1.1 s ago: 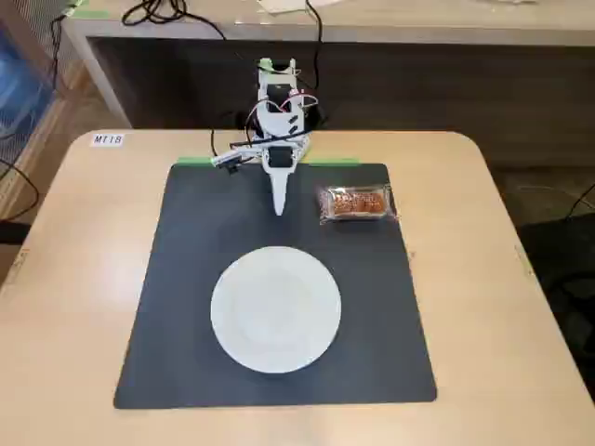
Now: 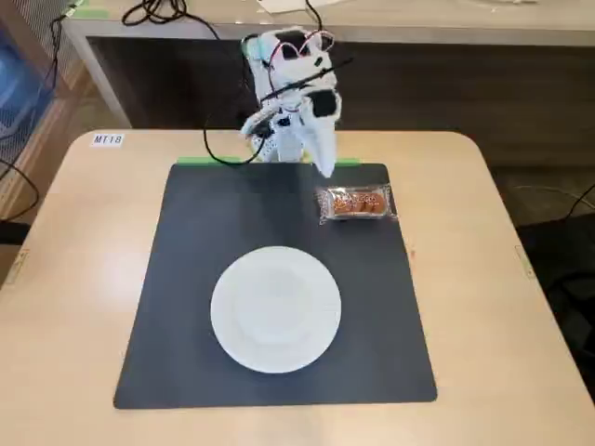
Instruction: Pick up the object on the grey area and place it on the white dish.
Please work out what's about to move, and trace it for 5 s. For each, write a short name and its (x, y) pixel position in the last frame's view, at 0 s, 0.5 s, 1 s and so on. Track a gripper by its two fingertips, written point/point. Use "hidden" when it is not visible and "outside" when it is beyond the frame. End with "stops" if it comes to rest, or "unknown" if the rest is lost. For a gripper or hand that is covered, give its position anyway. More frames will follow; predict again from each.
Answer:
plastic-wrapped brown snack: (357, 203) (357, 203) (357, 203) (357, 203) (357, 203) (357, 203) (357, 203) (358, 221) (356, 230) stops
white robot gripper: (328, 177)/(326, 174) (348, 168)/(347, 165) (355, 169)/(353, 166) (354, 205)/(349, 178) (351, 222)/(350, 186) (342, 230)/(345, 190) (348, 223)/(345, 192) (354, 236)/(347, 205) (348, 244)/(341, 209) (352, 248)/(345, 210) (361, 251)/(353, 218)

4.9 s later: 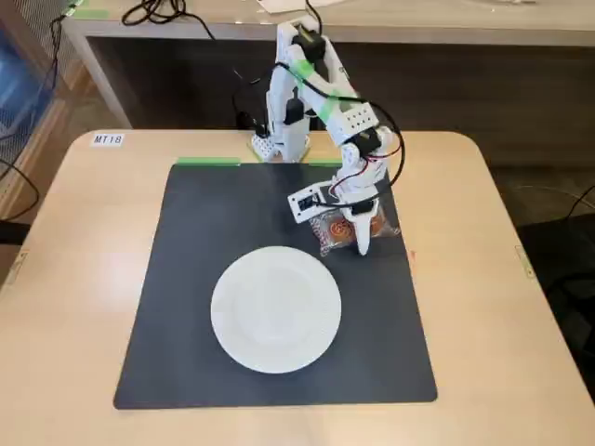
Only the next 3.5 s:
plastic-wrapped brown snack: (354, 226) (356, 227) (354, 231) (274, 267) (281, 282) stops
white robot gripper: (363, 254)/(353, 216) (356, 242)/(353, 224) (368, 250)/(360, 232) (277, 286)/(277, 269) (288, 296)/(284, 260) (291, 181)/(290, 177) (283, 209)/(283, 206) (284, 214)/(284, 211)

